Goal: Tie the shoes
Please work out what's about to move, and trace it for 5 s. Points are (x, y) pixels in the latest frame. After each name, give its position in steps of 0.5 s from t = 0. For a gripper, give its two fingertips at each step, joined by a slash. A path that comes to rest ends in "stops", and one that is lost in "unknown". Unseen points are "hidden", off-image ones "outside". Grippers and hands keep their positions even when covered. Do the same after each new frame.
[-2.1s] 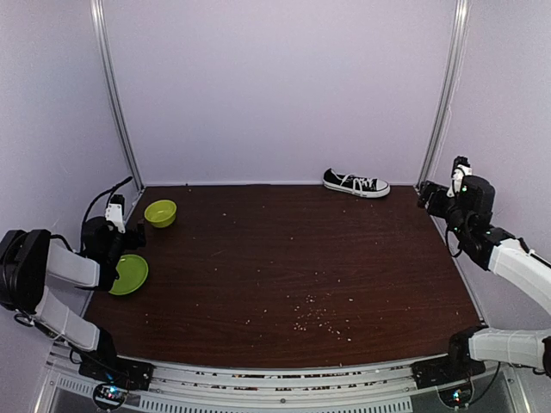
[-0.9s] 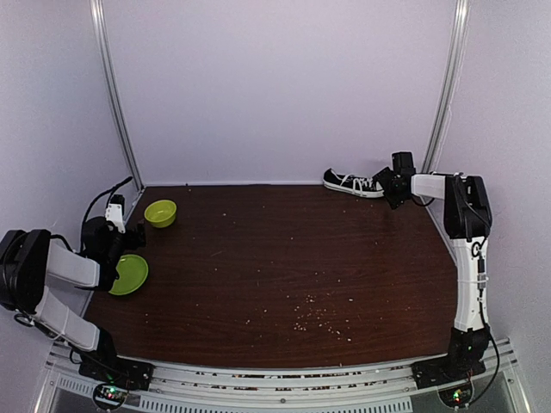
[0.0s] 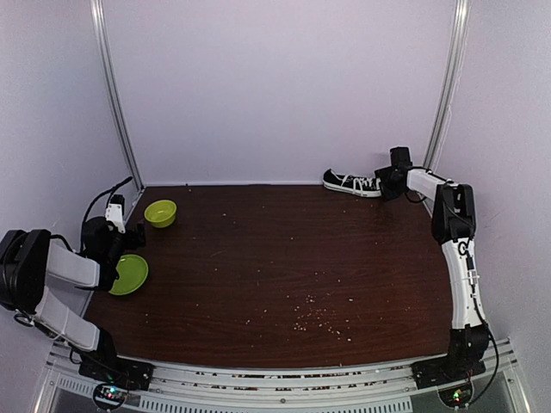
black sneaker with white laces: (355, 184) (355, 184) (356, 185) (361, 188) (361, 188) (361, 188) (361, 188) (361, 188) (362, 185) (371, 180) (388, 211)
right gripper: (382, 193)/(375, 172) (378, 198)/(374, 175) (378, 197)/(377, 179) (385, 204)/(383, 189) (386, 211)/(384, 197) (365, 199)/(363, 176) (358, 193)/(360, 172) (356, 194)/(360, 176) (362, 188)/(364, 175) (377, 182)/(378, 173) (393, 212)/(394, 204)

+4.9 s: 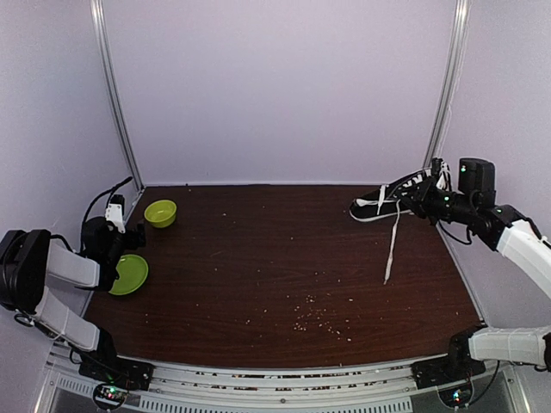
black sneaker with white laces: (394, 197) (359, 266) (300, 283) (292, 292) stops
left gripper: (143, 238)/(141, 222) (143, 238)/(141, 222) (142, 236)/(141, 220) (132, 187)/(128, 172) (125, 184)/(120, 177) (120, 197)/(116, 190) (116, 198)/(112, 191) (119, 202)/(115, 195) stops
right gripper: (399, 198)/(400, 190) (364, 267)/(365, 259) (308, 285)/(307, 277) (318, 285)/(317, 280) (289, 304)/(287, 295) (265, 308)/(262, 296) (255, 301)/(248, 289) (230, 316)/(223, 306) (258, 302)/(250, 292) (258, 309)/(253, 303) (246, 318)/(240, 313)

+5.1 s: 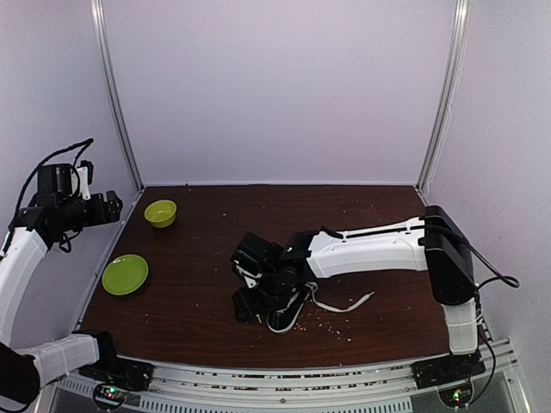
black sneaker with white laces: (292, 292) (292, 292) (290, 291) (305, 275) (342, 240) (359, 226) (308, 282) (301, 294) (301, 299) stops
left gripper: (122, 204)/(118, 198) (122, 204)/(118, 198) (122, 204)/(118, 198) (122, 204)/(118, 198) (123, 205)/(119, 199) (124, 206)/(119, 199) (126, 206)/(122, 199) (131, 192)/(127, 186) (134, 177)/(131, 172) (130, 183)/(127, 179) (131, 185)/(128, 180)
right gripper: (243, 320)/(238, 315) (268, 315)/(258, 306) (279, 324)/(269, 318) (299, 304)/(293, 300) (340, 256)/(337, 250) (361, 233)/(359, 227) (312, 297)/(308, 292) (333, 278)/(329, 271) (362, 247)/(358, 237) (349, 261)/(339, 255) (346, 263)/(332, 256)

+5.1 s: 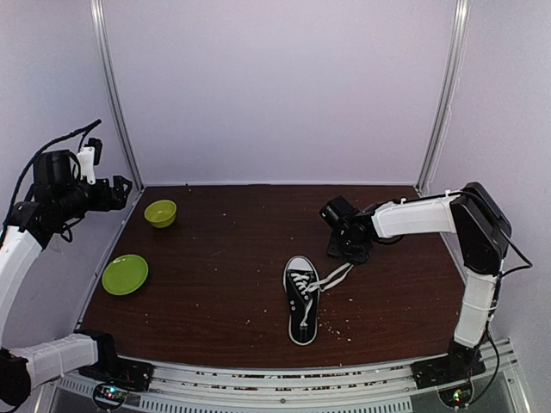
black sneaker with white laces: (301, 299) (301, 299) (301, 299) (301, 299) (301, 299) (301, 299) (302, 298) (299, 307) (299, 325) (300, 333) (300, 333)
left gripper: (132, 185)/(128, 181) (132, 185)/(129, 181) (186, 216)/(184, 211) (249, 252)/(248, 247) (300, 291)/(297, 284) (314, 304)/(310, 295) (297, 308)/(295, 301) (283, 316)/(282, 311) (284, 337)/(285, 333) (282, 328)/(282, 324) (272, 299)/(269, 294)
right gripper: (345, 263)/(330, 256) (342, 267)/(336, 264) (327, 251)/(324, 247) (311, 232)/(310, 227) (310, 234)/(309, 229) (322, 238)/(321, 233) (325, 239)/(325, 234) (322, 250)/(321, 245) (334, 277)/(333, 271) (329, 280)/(327, 275) (316, 270)/(313, 265)

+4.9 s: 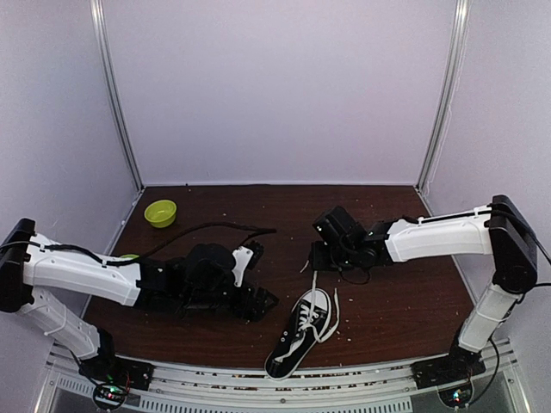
left gripper: (278, 302)/(275, 298) (233, 276)/(230, 272) (207, 264)/(204, 260) (225, 269)/(223, 264) (247, 273)/(245, 268) (287, 290)/(286, 284) (313, 303)/(311, 296) (310, 293)/(309, 289) (303, 292)/(302, 288) (296, 295)/(294, 291) (299, 297)/(297, 292)
right gripper: (313, 268)/(311, 264) (334, 286)/(329, 276) (340, 314)/(332, 308) (334, 305)/(330, 301) (329, 293)/(326, 288) (309, 262)/(308, 256) (304, 247)/(303, 241) (305, 242)/(302, 234) (313, 259)/(308, 251) (324, 281)/(316, 274) (329, 279)/(326, 276)

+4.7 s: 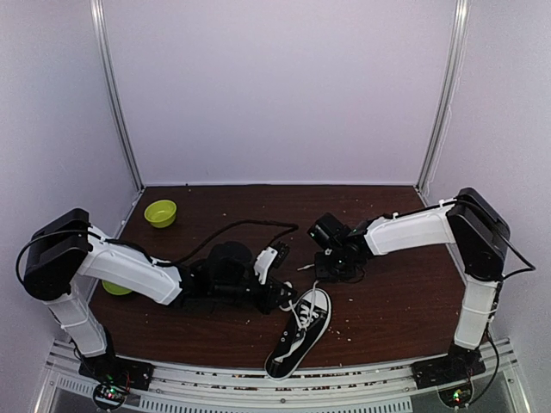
left gripper: (296, 295)/(294, 291) (300, 298)/(299, 293) (317, 309)/(316, 304) (317, 310)/(316, 305) (320, 306)/(319, 302) (323, 305)/(322, 301) (323, 301)/(321, 297) (307, 305)/(306, 301) (292, 309)/(291, 305) (300, 298)/(299, 294) (300, 298)/(299, 294)
right gripper: (320, 281)/(316, 276) (336, 279)/(332, 275) (352, 258)/(351, 253) (336, 246)/(335, 241) (331, 244)/(330, 240) (328, 244)/(327, 240) (326, 243)/(325, 239) (299, 246)/(298, 241) (273, 248)/(272, 244) (309, 249)/(307, 243) (307, 297)/(307, 293)

